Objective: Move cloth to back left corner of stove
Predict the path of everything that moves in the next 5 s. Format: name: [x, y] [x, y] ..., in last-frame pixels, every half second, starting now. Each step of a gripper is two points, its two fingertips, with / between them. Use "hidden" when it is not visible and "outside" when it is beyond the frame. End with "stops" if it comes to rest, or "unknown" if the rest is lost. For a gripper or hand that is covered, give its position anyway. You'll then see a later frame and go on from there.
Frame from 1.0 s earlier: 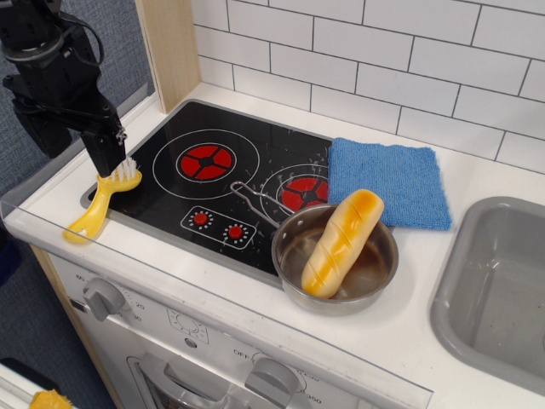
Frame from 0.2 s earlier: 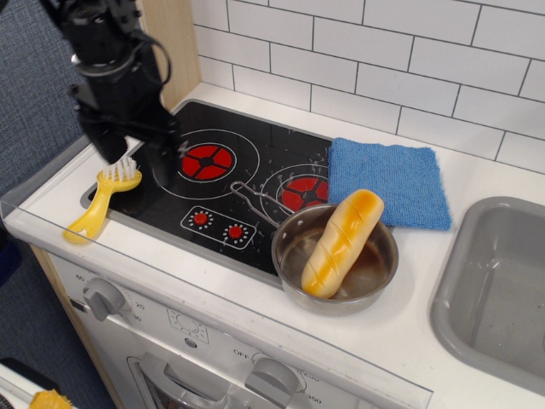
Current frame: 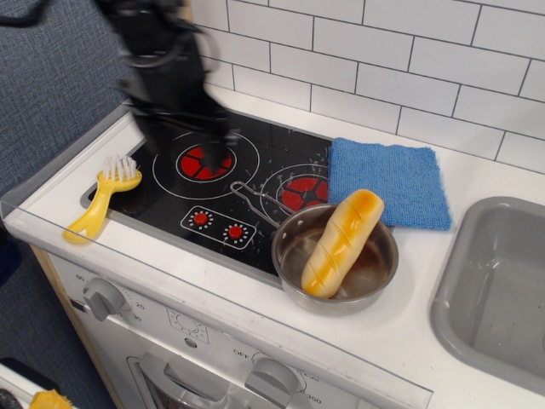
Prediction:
blue cloth: [387, 183] [387, 183] [387, 183] [387, 184] [385, 184] [345, 168] [290, 149] [255, 140] [232, 133] [229, 131] [227, 130]
black robot gripper: [162, 153]/[216, 169] [264, 156]/[323, 169] [324, 148]/[386, 160] [351, 168]/[408, 184] [356, 171]/[406, 194] [321, 152]/[363, 176] [268, 132]/[304, 155] [238, 123]/[270, 147] [216, 116]/[247, 138] [204, 87]/[240, 108] [204, 74]/[244, 92]

